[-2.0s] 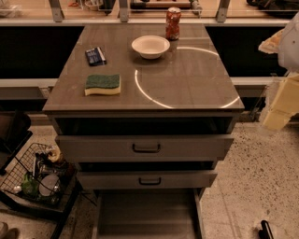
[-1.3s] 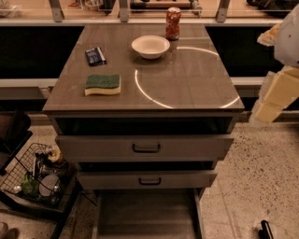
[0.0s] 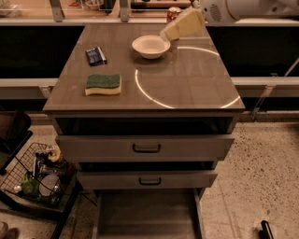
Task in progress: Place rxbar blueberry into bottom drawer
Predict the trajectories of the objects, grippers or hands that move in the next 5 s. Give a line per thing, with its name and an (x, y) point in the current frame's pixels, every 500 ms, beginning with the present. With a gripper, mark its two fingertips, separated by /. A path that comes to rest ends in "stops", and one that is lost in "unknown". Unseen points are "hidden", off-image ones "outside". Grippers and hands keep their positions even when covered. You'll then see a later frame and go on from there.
robot gripper with yellow fingers: (162, 36)/(193, 3) (158, 32)/(188, 1) (153, 28)/(184, 0) (126, 36)/(155, 9) (98, 45)/(127, 17) (76, 53)/(104, 25) (64, 58)/(91, 32) (65, 59)/(91, 34) (74, 58)/(97, 35) (79, 61)/(101, 39) (81, 62)/(100, 41)

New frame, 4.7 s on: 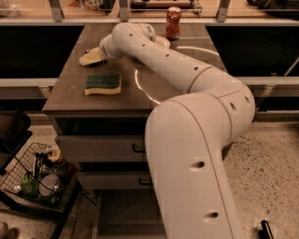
blue rxbar blueberry snack bar: (96, 56) (96, 56) (95, 56) (95, 54) (94, 53) (94, 53) (94, 53) (97, 33) hidden hidden hidden
robot gripper with yellow fingers: (81, 62)/(103, 40) (80, 62)/(99, 42) (82, 60)/(96, 44) (85, 57)/(93, 47) (88, 54)/(91, 49) (88, 54)/(91, 49) (88, 54)/(91, 49) (89, 33)/(93, 28) outside outside outside

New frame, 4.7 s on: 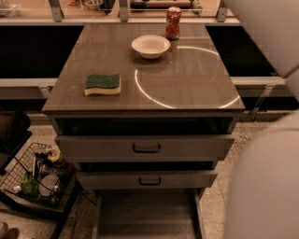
blue rxbar blueberry snack bar: hidden hidden hidden (191, 45) (196, 53) (197, 61) (225, 86) (270, 130) (285, 145) (262, 168) (237, 200)
robot gripper with yellow fingers: outside outside outside (186, 52)/(191, 45) (192, 60)/(197, 52) (194, 67)/(199, 60) (223, 92)/(228, 83) (271, 140)/(274, 130) (286, 155)/(290, 145) (262, 177)/(267, 166) (236, 208)/(241, 197)

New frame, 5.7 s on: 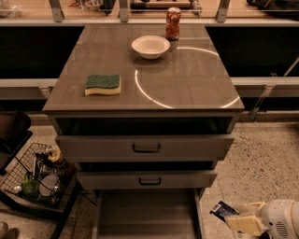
blue rxbar blueberry snack bar: (226, 213) (209, 220) (192, 226) (176, 232) (164, 236) (161, 232) (150, 220) (143, 213) (138, 211) (135, 214) (131, 218)
robot gripper with yellow fingers: (226, 220)/(230, 210) (209, 227)/(213, 217) (192, 233)/(196, 225) (176, 237)/(180, 229) (164, 237)/(169, 234) (160, 236)/(165, 229) (150, 225)/(154, 218) (144, 218)/(147, 211) (138, 215)/(142, 209) (135, 218)/(138, 212) (132, 222)/(135, 216)

